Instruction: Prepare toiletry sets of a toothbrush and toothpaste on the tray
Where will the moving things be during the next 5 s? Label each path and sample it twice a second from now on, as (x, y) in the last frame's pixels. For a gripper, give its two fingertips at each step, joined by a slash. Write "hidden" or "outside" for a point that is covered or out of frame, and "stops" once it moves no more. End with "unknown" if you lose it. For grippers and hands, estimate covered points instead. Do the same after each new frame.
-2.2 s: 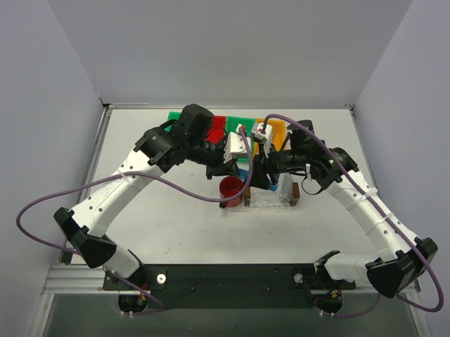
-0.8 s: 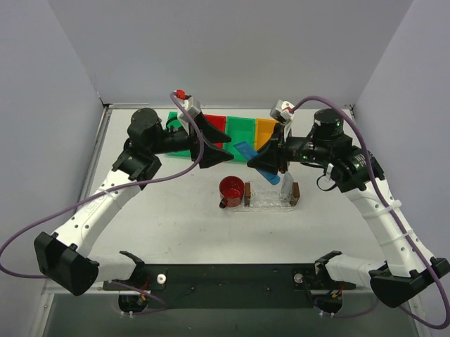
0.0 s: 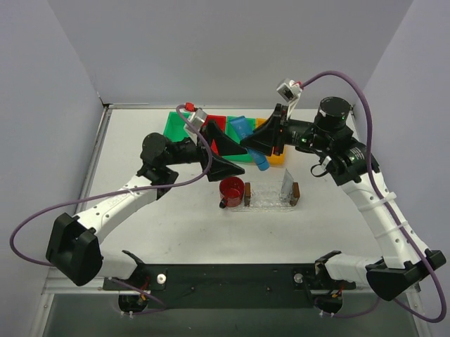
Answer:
blue toothpaste tube: (250, 143) (247, 139) (246, 137) (246, 142) (248, 152) (250, 159) (251, 162) (255, 165) (267, 169) (273, 172) (274, 172)
robot's left gripper: (247, 151)/(245, 169) (256, 143)/(254, 158) (259, 148)/(258, 153) (259, 154)/(259, 159) (256, 164)/(256, 170) (257, 169)/(257, 176) (257, 172)/(257, 179) (253, 166)/(255, 180) (223, 144)/(231, 163) (206, 140)/(217, 155) (193, 137)/(206, 150)
robot's right gripper: (241, 142)/(242, 139) (236, 136)/(238, 133) (235, 136)/(236, 133) (239, 142)/(242, 137) (249, 146)/(254, 137) (248, 144)/(254, 136) (246, 145)/(248, 141) (251, 146)/(253, 144) (263, 156)/(265, 154) (271, 162)/(273, 160) (274, 161)/(276, 160)

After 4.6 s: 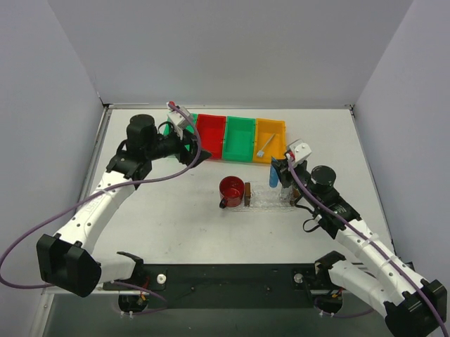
blue toothpaste tube: (274, 173) (275, 173) (276, 175) (275, 177) (275, 179) (275, 179) (274, 180) (273, 182) (273, 184) stops
robot's left gripper: (200, 139)/(212, 153) (192, 136)/(204, 149) (188, 136)/(201, 148) (188, 137)/(201, 149) (188, 138)/(201, 149) (189, 139)/(201, 150) stops
robot's right gripper: (272, 161)/(274, 160) (275, 161)/(277, 160) (276, 163)/(278, 162) (276, 164)/(278, 163) (275, 167)/(277, 166) (275, 167)/(277, 166) (274, 169)/(276, 168) (273, 171)/(275, 170) stops

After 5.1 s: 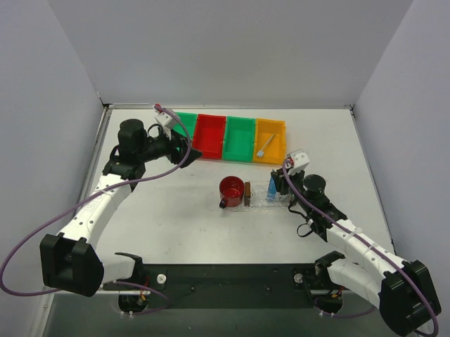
robot's left gripper: (191, 141)/(202, 152) (191, 141)/(202, 153) (187, 139)/(201, 150) (185, 141)/(199, 151) (183, 144)/(198, 154) (183, 146)/(198, 157) stops
robot's right gripper: (272, 172)/(276, 170) (273, 165)/(280, 162) (277, 145)/(287, 140) (273, 123)/(285, 119) (263, 125)/(271, 124) (263, 139)/(271, 139) (263, 144)/(270, 144) (262, 147)/(270, 148) (263, 146)/(271, 146) (262, 149)/(269, 149) (263, 149)/(267, 149)

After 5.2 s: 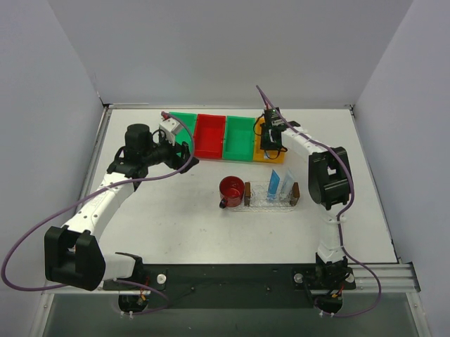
pale blue toothbrush: (266, 145) (267, 139) (267, 134) (262, 131) (252, 157) (251, 163) (251, 169) (250, 175) (238, 166) (234, 144) (240, 143)
robot's left gripper: (185, 149)/(199, 160) (186, 149)/(199, 160) (189, 150)/(201, 162) (215, 147)/(224, 169) (229, 146)/(234, 172) (234, 151)/(236, 173) (237, 164)/(237, 166) (237, 171)/(237, 174) (223, 168)/(224, 171) (224, 157)/(226, 160) (239, 158)/(240, 161)
robot's right gripper: (263, 149)/(266, 149) (262, 142)/(264, 142) (265, 137)/(267, 137) (260, 134)/(262, 134) (252, 161)/(254, 160) (251, 171)/(252, 170) (250, 172)/(251, 171) (248, 176)/(255, 170) (265, 151)/(277, 141) (260, 154)/(270, 143) (242, 149)/(249, 138)

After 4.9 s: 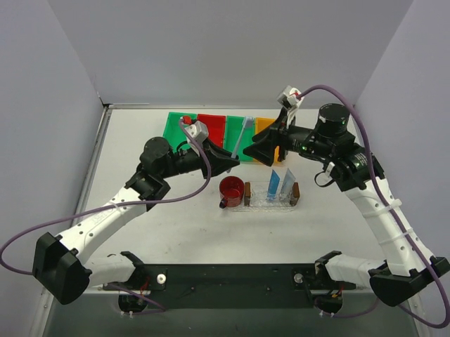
pale blue toothbrush: (240, 143) (243, 145) (243, 149) (246, 150) (249, 151) (255, 159) (261, 167) (260, 167) (260, 171) (260, 175) (260, 177)
robot's left gripper: (238, 157)/(239, 160) (243, 161)/(243, 164) (244, 165)/(244, 168) (245, 168)/(245, 171) (241, 159)/(242, 176) (205, 138)/(214, 155) (186, 129)/(199, 143) stops
robot's right gripper: (244, 150)/(251, 139) (239, 146)/(245, 138) (238, 147)/(241, 141) (239, 145)/(240, 142) (241, 144)/(243, 141) (250, 153)/(252, 150) (256, 161)/(259, 159) (255, 162)/(258, 159) (255, 163)/(258, 160) (255, 168)/(258, 165) (255, 170)/(258, 168)

